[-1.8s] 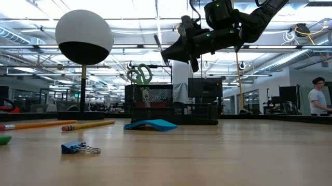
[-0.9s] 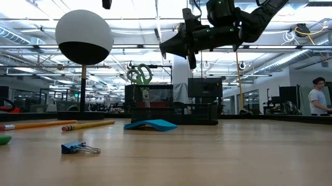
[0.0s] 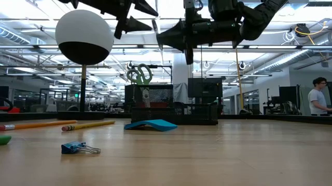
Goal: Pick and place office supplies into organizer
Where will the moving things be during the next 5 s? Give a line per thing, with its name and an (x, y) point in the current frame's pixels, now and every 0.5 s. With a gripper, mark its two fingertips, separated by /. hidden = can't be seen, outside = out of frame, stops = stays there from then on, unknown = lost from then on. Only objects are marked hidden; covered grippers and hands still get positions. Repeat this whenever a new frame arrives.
clear pen with black grip: (157, 35) (157, 32) (157, 32) (158, 32) (158, 31) (158, 31) (153, 34) (148, 45) (158, 58) (164, 68) (164, 77)
robot's left gripper: (152, 28)/(158, 15) (157, 31)/(163, 17) (162, 27)/(166, 18) (164, 21)/(164, 20) (164, 21)/(164, 20) (165, 19)/(165, 18) (160, 21)/(161, 21) (158, 28)/(158, 28) (168, 34)/(169, 34) (178, 49)/(178, 48) (178, 59)/(179, 58)
robot's right gripper: (159, 37)/(159, 39) (159, 34)/(159, 36) (159, 34)/(159, 36) (159, 34)/(159, 35) (159, 33)/(159, 38) (159, 33)/(161, 43) (164, 23)/(163, 36) outside/(175, 4) outside outside outside

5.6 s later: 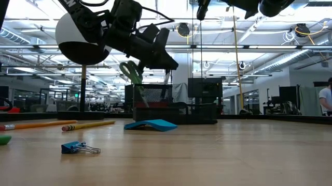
robot's left gripper: (178, 65)/(178, 65) (177, 67)/(180, 64) (183, 50)/(185, 46) (172, 11)/(173, 5) outside outside outside outside stops
robot's right gripper: outside outside outside outside outside outside outside outside outside outside outside/(324, 64)

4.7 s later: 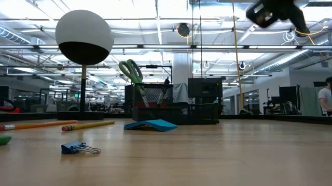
robot's right gripper: outside/(303, 29) outside/(304, 62) outside/(324, 70) outside outside outside outside outside outside outside (295, 78)/(292, 79)

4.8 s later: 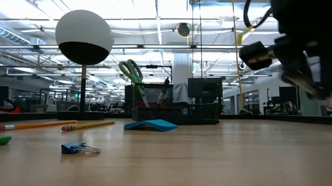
dark pen: (308, 86) (237, 38) (196, 11) (185, 5) (175, 6) (166, 5) (165, 4) (164, 3) hidden hidden hidden
robot's right gripper: (317, 94)/(313, 95) (256, 52)/(254, 53) (205, 23)/(205, 24) (187, 11)/(186, 13) (177, 14)/(177, 15) (173, 13)/(173, 14) (171, 19)/(171, 20) (167, 3)/(167, 4) outside stops

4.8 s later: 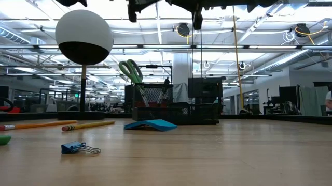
dark pen: hidden hidden (167, 1) (167, 1) (168, 2) (162, 4) (164, 14) (165, 24) (167, 37) (161, 47) (161, 60)
robot's left gripper: outside outside outside outside outside outside (162, 3)/(162, 2) (165, 12)/(165, 12) (172, 20)/(172, 20) (164, 33)/(164, 32) (166, 46)/(166, 45)
robot's right gripper: outside outside outside outside outside/(167, 3) outside/(170, 7) outside outside stops

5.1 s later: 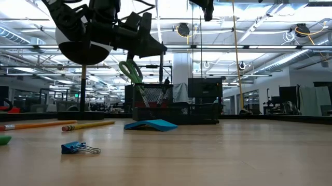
dark pen: (161, 63) (166, 70) (166, 75) (165, 91) (162, 93) (157, 95) stops
green-handled scissors: (136, 81) (137, 82) (137, 82) (139, 81) (143, 81) (143, 84) stops
robot's left gripper: (167, 50)/(167, 49) (172, 55)/(172, 54) (171, 60)/(172, 57) (170, 63)/(173, 57) (175, 45)/(177, 38) (175, 34)/(177, 27) (161, 19)/(162, 12) (141, 6)/outside outside outside (117, 15)/(120, 7)
robot's right gripper: outside outside outside outside outside outside outside outside outside outside outside/(183, 7)

